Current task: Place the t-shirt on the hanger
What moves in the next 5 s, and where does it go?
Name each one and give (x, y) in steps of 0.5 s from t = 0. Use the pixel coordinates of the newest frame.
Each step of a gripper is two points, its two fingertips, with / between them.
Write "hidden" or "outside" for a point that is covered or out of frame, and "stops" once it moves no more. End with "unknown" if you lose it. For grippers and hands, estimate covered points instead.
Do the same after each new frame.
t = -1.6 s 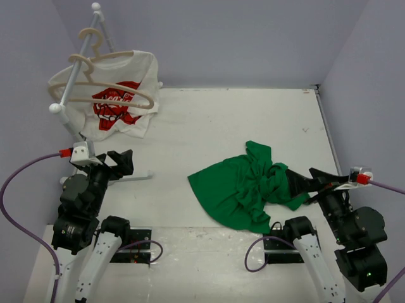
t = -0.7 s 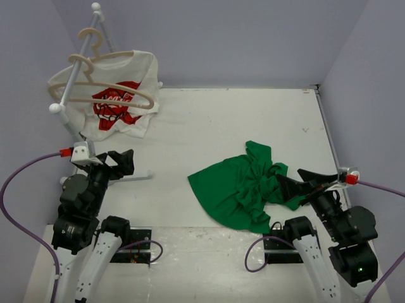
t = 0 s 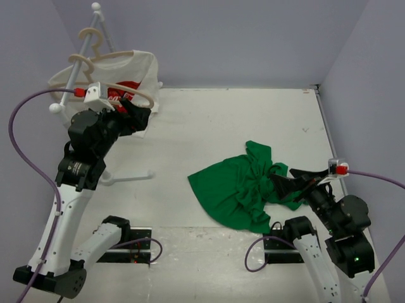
beige hanger: (99, 90) (99, 90) (99, 90) (99, 90) (99, 89) (100, 83) (103, 80) (118, 102) (143, 124) (173, 146) (181, 149)
robot's left gripper: (129, 113)/(149, 109) (132, 90)/(156, 79) (115, 90)/(138, 76) (104, 87)/(122, 76) (117, 94)/(129, 88) (119, 95)/(123, 93) (114, 89)/(114, 89) (124, 96)/(124, 96) (142, 136)/(142, 136) (169, 164)/(170, 164) (170, 164)/(170, 164)
robot's right gripper: (271, 173)/(291, 169) (271, 175)/(290, 170) (271, 173)/(290, 169) (266, 173)/(285, 169) (265, 172)/(284, 168) (264, 171)/(283, 168) (264, 171)/(283, 168) (264, 170)/(283, 167) (258, 161)/(276, 161) (265, 157)/(285, 164) (273, 166)/(284, 170)

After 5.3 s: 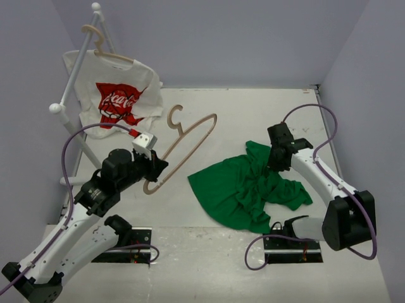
green t-shirt: (246, 188) (229, 183) (222, 176) stops
beige hanger: (179, 147) (160, 136) (154, 134) (163, 138) (166, 139) (166, 140) (166, 140) (166, 140) (167, 141) (168, 142) (174, 145)
robot's left gripper: (167, 162)/(167, 162) (150, 155)/(150, 155) (146, 153)/(146, 153) (153, 156)/(153, 156) (156, 157)/(156, 157) (156, 157)/(156, 157) (156, 156)/(156, 157) (157, 157)/(157, 157) (157, 157)/(157, 157) (158, 158)/(158, 158) (162, 160)/(162, 160)
robot's right gripper: (275, 169)/(275, 169) (233, 131)/(233, 131) (245, 136)/(248, 136) (237, 133)/(247, 133) (231, 158)/(231, 158) (224, 163)/(230, 162) (236, 141)/(241, 140) (232, 152)/(240, 149) (231, 149)/(237, 147) (231, 144)/(234, 143) (233, 140)/(233, 140)

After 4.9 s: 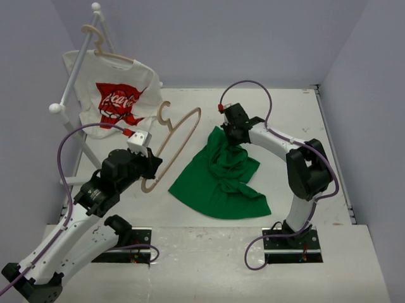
green t-shirt: (220, 178) (222, 175) (222, 175) (221, 176) (221, 177) (220, 175) (218, 169) (216, 163) (217, 163) (225, 173) (234, 179)
beige hanger: (171, 143) (188, 150) (191, 152) (189, 151) (188, 149) (190, 145) (193, 142) (194, 141) (200, 145) (212, 157) (221, 164)
robot's left gripper: (161, 159)/(161, 159) (172, 168)/(172, 168) (174, 168)/(174, 168) (172, 165)/(172, 166) (178, 166)/(179, 166) (178, 161)/(178, 161) (178, 160)/(178, 160) (178, 157)/(178, 157) (181, 163)/(181, 163) (191, 172)/(191, 173) (194, 177)/(194, 177)
robot's right gripper: (232, 143)/(233, 143) (233, 111)/(233, 111) (233, 112)/(233, 112) (227, 120)/(227, 120) (216, 123)/(216, 123) (195, 131)/(195, 131) (192, 147)/(193, 147) (189, 143)/(195, 138) (216, 135)/(230, 117) (222, 150)/(227, 125) (223, 161)/(223, 157)

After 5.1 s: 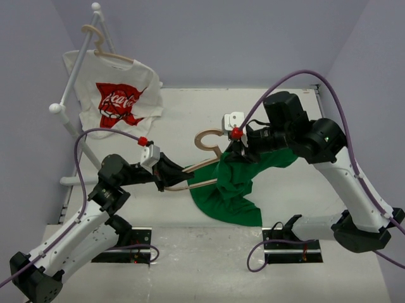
green t-shirt: (235, 179) (234, 180) (233, 178) (237, 177) (238, 177) (238, 177) (236, 175) (230, 171) (226, 161) (223, 158) (211, 147)
beige hanger: (222, 165) (224, 157) (228, 146) (234, 141) (236, 139) (237, 139) (238, 142) (239, 151) (241, 139) (233, 138) (221, 126)
robot's left gripper: (194, 173)/(194, 174) (187, 148)/(193, 165) (162, 132)/(175, 144) (203, 160)/(209, 165) (226, 167)/(228, 170) (235, 172)/(235, 173) (204, 150)/(204, 150) (181, 121)/(181, 121) (176, 103)/(176, 103) (182, 104)/(182, 104) (182, 104)/(182, 104)
robot's right gripper: (224, 159)/(224, 155) (225, 158)/(225, 154) (231, 143)/(233, 139) (239, 140)/(241, 136) (241, 139)/(244, 135) (239, 138)/(242, 134) (247, 142)/(250, 139) (249, 150)/(251, 147) (253, 139)/(256, 135) (241, 137)/(243, 135) (221, 123)/(223, 121)

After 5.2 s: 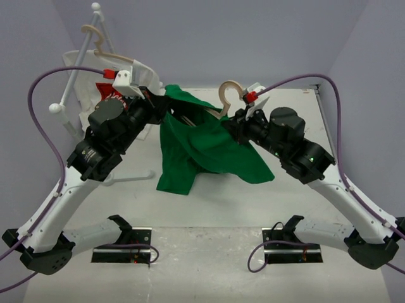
green t-shirt: (206, 142) (209, 144) (216, 150) (215, 161) (212, 169) (204, 154) (192, 128) (192, 117) (193, 121) (188, 140) (166, 166)
beige hanger: (216, 121) (215, 119) (228, 136) (222, 149) (218, 159) (206, 134) (190, 93) (192, 78) (198, 80) (197, 106) (180, 137)
robot's left gripper: (169, 97)/(169, 97) (213, 111)/(213, 111) (175, 108)/(191, 116) (218, 120)/(222, 139) (226, 141)/(226, 141) (208, 111)/(209, 111) (178, 67)/(178, 67) (183, 49)/(183, 49) (187, 42)/(187, 42) (203, 91)/(203, 91) (184, 117)/(184, 117)
robot's right gripper: (224, 121)/(227, 119) (220, 118)/(223, 116) (237, 133)/(239, 131) (227, 154)/(228, 151) (226, 157)/(226, 154) (237, 137)/(255, 118) (196, 163)/(212, 147) (193, 161)/(193, 161) (207, 196)/(213, 192) (240, 153)/(261, 147) (239, 140)/(258, 127)

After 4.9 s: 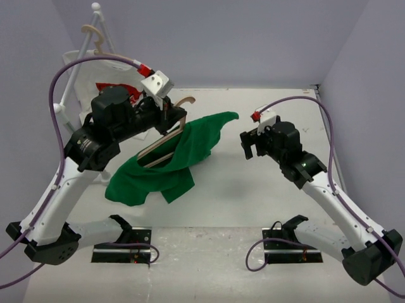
green t-shirt: (167, 163) (164, 171) (169, 166) (178, 151) (182, 134) (194, 126) (201, 122) (198, 126) (193, 122) (192, 124) (193, 126)
beige hanger: (180, 134) (179, 145) (180, 141) (181, 123) (178, 99) (196, 90) (207, 85) (199, 93) (194, 92) (194, 95) (192, 98)
robot's left gripper: (185, 111)/(186, 111) (185, 125)/(185, 125) (184, 124)/(184, 124) (187, 113)/(187, 113) (173, 75)/(173, 75) (208, 49)/(209, 49) (207, 55)/(207, 55) (198, 69)/(198, 69) (189, 73)/(189, 73) (189, 75)/(189, 75) (186, 79)/(187, 79)
robot's right gripper: (242, 143)/(263, 132) (229, 138)/(239, 127) (241, 128)/(241, 128) (258, 125)/(260, 125) (247, 117)/(265, 113) (206, 123)/(224, 114) (214, 119)/(230, 112) (212, 129)/(227, 124) (207, 121)/(222, 115) (198, 122)/(211, 116) (198, 122)/(211, 117)

